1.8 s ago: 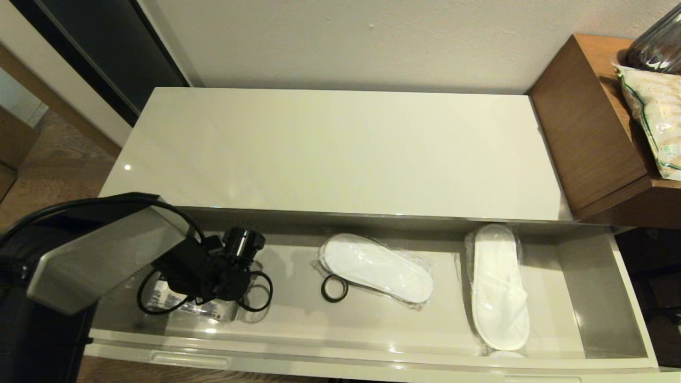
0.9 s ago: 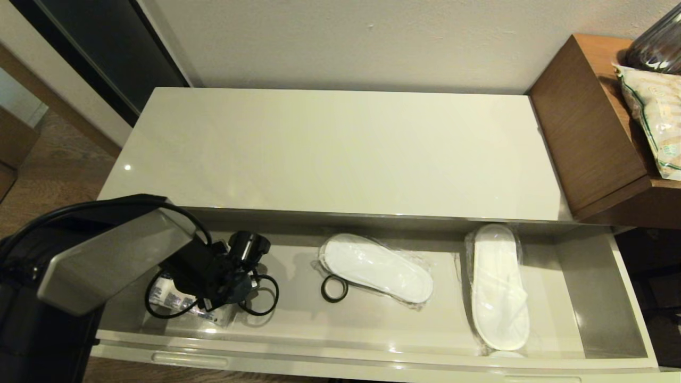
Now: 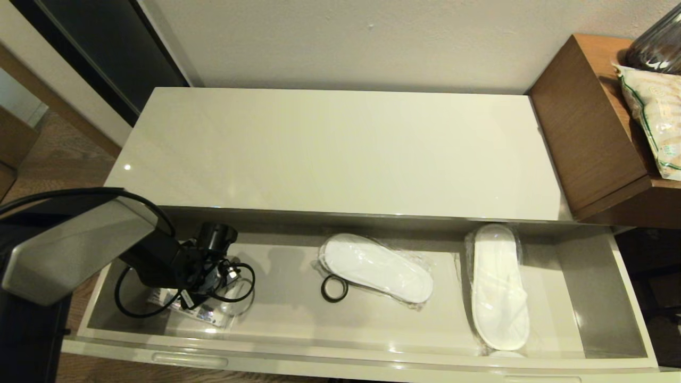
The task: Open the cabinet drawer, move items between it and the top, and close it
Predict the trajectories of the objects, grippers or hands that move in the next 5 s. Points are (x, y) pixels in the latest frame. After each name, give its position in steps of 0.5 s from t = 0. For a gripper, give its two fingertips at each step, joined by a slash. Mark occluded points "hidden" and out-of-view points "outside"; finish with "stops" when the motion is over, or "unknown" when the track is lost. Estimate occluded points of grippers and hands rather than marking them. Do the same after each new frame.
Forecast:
white tissue pack: (198, 295) (197, 295) (197, 295) (197, 295) (198, 295) (200, 295) (208, 290) (214, 288) (208, 284) (203, 246) (183, 180)
robot's left gripper: (195, 300)/(235, 275) (188, 299)/(227, 272) (180, 301)/(219, 273) (181, 303)/(219, 275) (182, 309)/(220, 280) (190, 308)/(215, 289) (202, 294)/(213, 286) (204, 288)/(216, 281) (185, 286)/(199, 278) (184, 244)/(199, 237) (174, 173)/(191, 173)

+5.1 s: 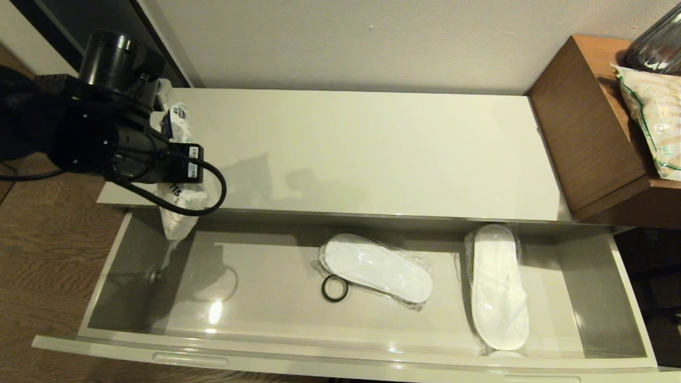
white tissue pack: (180, 171) (194, 150) (202, 145) stops
robot's left gripper: (174, 168)/(192, 169) (197, 137)/(211, 142) (195, 132)/(228, 141) (165, 108)/(216, 115) (176, 152)/(179, 152) (160, 173)/(163, 173) outside outside outside outside (70, 168)/(73, 168)

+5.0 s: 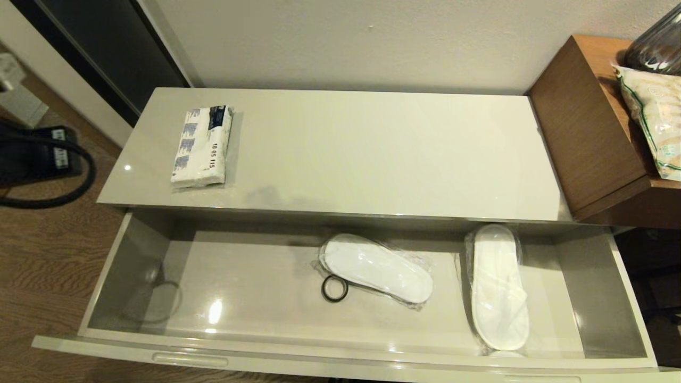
white tissue pack: (203, 147) (203, 147) (203, 147) (205, 144) (202, 151) (201, 171) (203, 179) (204, 184) stops
robot's left gripper: (70, 168)/(73, 168) (155, 152)/(190, 147) (167, 142)/(213, 139) (181, 149)/(228, 147) (194, 158)/(220, 156) (198, 175)/(200, 175) (177, 225)/(179, 225) (194, 182)/(201, 182) (181, 183)/(221, 179) (176, 191)/(226, 187) (189, 203)/(239, 198)

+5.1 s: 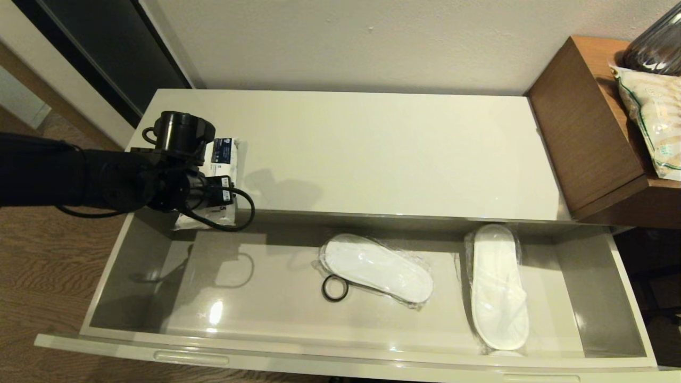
white tissue pack: (208, 184) (213, 189) (219, 248) (237, 298) (242, 294) (248, 291) (252, 287) stops
robot's left gripper: (194, 201)/(238, 197) (202, 199)/(228, 197) (195, 268)/(227, 268) (217, 316)/(248, 316) (238, 304)/(264, 302) (236, 291)/(264, 288) (222, 290)/(265, 286) (165, 289)/(220, 281) outside outside outside

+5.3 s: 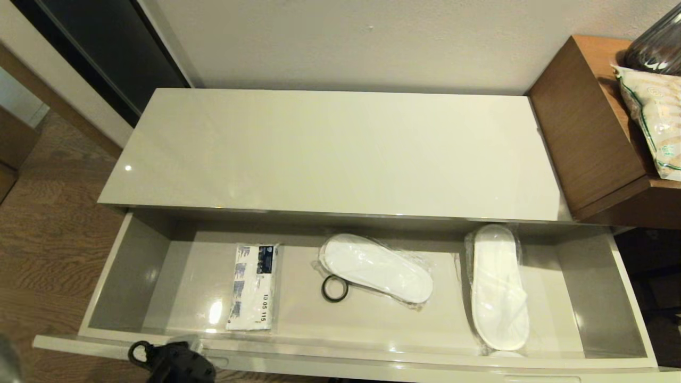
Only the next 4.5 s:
white tissue pack: (252, 287) (259, 250) hidden hidden hidden hidden hidden hidden hidden hidden
glossy white cabinet drawer: (362, 295) (364, 265) (365, 239) (365, 227) stops
robot's left gripper: outside (219, 329)/(222, 328) (223, 248)/(225, 247) (207, 222)/(209, 222) (94, 225)/(98, 224) outside outside outside outside outside

